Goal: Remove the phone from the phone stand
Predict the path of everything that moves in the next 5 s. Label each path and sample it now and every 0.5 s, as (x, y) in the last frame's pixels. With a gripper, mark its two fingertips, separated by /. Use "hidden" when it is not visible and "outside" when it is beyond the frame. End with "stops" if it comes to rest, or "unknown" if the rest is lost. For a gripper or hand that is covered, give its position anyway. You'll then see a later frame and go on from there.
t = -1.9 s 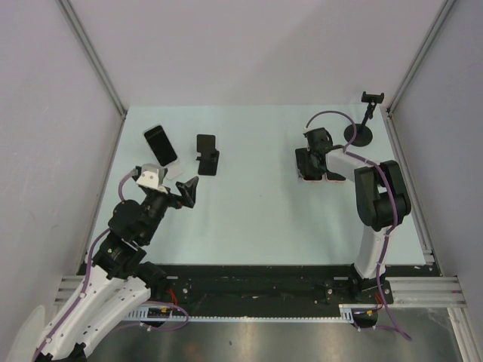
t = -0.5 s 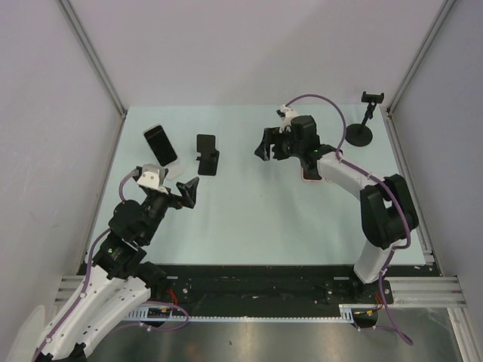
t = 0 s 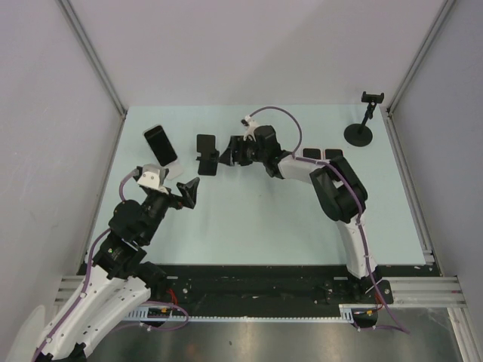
black folding phone stand: (207, 155) (208, 154) (232, 144) (281, 128) (313, 124) (321, 126) (327, 128) stops
robot's left gripper: (170, 169)/(198, 177) (171, 169)/(199, 177) (172, 169)/(200, 178) (175, 170)/(203, 178) (177, 171)/(205, 179) (177, 171)/(205, 179) (176, 170)/(204, 179) (175, 170)/(203, 178) (174, 170)/(202, 178) (168, 171)/(197, 174) (150, 157)/(174, 147)
robot's right gripper: (219, 159)/(231, 158) (207, 147)/(214, 146) (224, 146)/(224, 146) (296, 115)/(296, 115) (318, 119)/(318, 119) (329, 122)/(329, 122) (334, 124)/(334, 124) (332, 124)/(345, 134) (341, 121)/(359, 136) (365, 131)/(388, 145) (362, 166)/(391, 174)

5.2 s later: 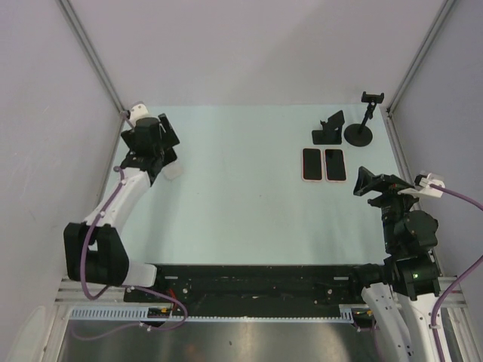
black phone with pale gray edge: (160, 145) (160, 145) (160, 145) (159, 145) (167, 141) (200, 145) (234, 169) (239, 178) (242, 178) (279, 165) (281, 168)
robot's left gripper: (144, 145)/(168, 133) (143, 143)/(166, 133) (145, 145)/(167, 135) (147, 145)/(166, 136) (142, 136)/(162, 127) (184, 140)/(204, 134) (222, 163)/(241, 161) (228, 172)/(246, 171) (216, 165)/(238, 166) (149, 164)/(180, 166) (154, 174)/(185, 177)
robot's right gripper: (362, 167)/(391, 174) (361, 166)/(390, 174) (359, 166)/(388, 173) (355, 166)/(385, 172) (339, 168)/(367, 168) (296, 181)/(316, 172) (249, 203)/(262, 190) (244, 197)/(246, 195) (248, 195)/(248, 194) (280, 180)/(281, 180) (283, 182)/(284, 182)

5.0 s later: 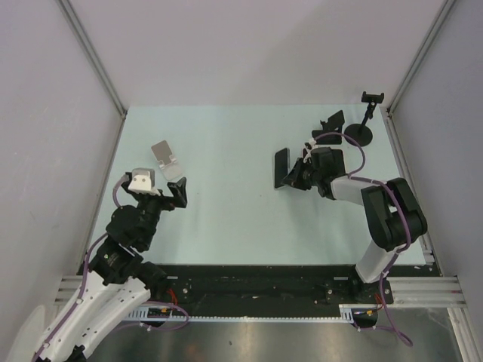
robot's right gripper: (283, 181)/(284, 182) (284, 175)/(286, 175) (286, 173)/(295, 177) (277, 173)/(298, 175) (272, 172)/(293, 172) (274, 172)/(293, 171) (278, 171)/(296, 170) (281, 171)/(300, 170) (281, 173)/(302, 171) (275, 163)/(299, 160) (301, 159)/(328, 158)

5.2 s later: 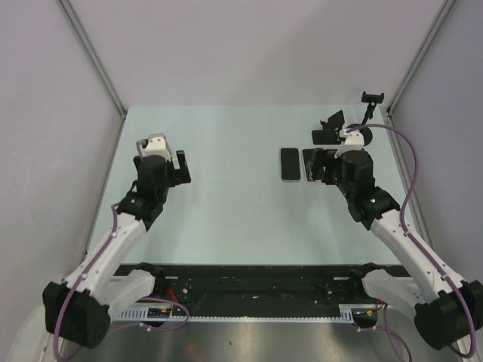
white phone stand: (167, 160) (167, 160) (163, 161) (157, 164) (157, 160) (164, 157) (190, 158) (219, 165) (238, 171) stops
robot's left gripper: (157, 169)/(184, 165) (152, 154)/(175, 145) (149, 154)/(170, 145) (146, 153)/(166, 144) (151, 146)/(163, 141) (161, 146)/(163, 145) (188, 147)/(188, 147) (223, 155)/(223, 155) (233, 163)/(233, 163) stops
robot's right gripper: (309, 164)/(336, 164) (312, 173)/(338, 172) (308, 175)/(333, 173) (305, 176)/(331, 173) (305, 176)/(330, 173) (301, 177)/(326, 174) (283, 180)/(305, 174) (240, 196)/(259, 183) (240, 182)/(255, 172) (241, 177)/(251, 169) (236, 173)/(238, 172)

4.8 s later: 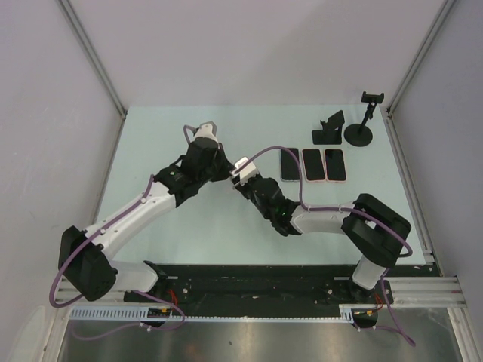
white phone stand: (238, 174) (239, 176) (271, 139) (281, 129) (283, 131) (285, 132) (288, 133) stops
robot's left gripper: (233, 167)/(233, 167) (202, 154)/(225, 150) (159, 167)/(188, 165) (160, 164)/(189, 163) (159, 163)/(188, 162) (157, 163)/(187, 162) (157, 163)/(187, 162) (155, 163)/(186, 161) (145, 163)/(175, 160) (121, 173)/(150, 167) (122, 176)/(151, 169)
robot's right gripper: (239, 175)/(246, 171) (246, 166)/(249, 164) (282, 128)/(285, 127) (292, 125)/(294, 124) (292, 126)/(295, 125) (294, 134)/(303, 131) (300, 134)/(311, 130) (304, 133)/(317, 129) (323, 126)/(348, 125) (376, 140)/(409, 151) (391, 177)/(420, 193)

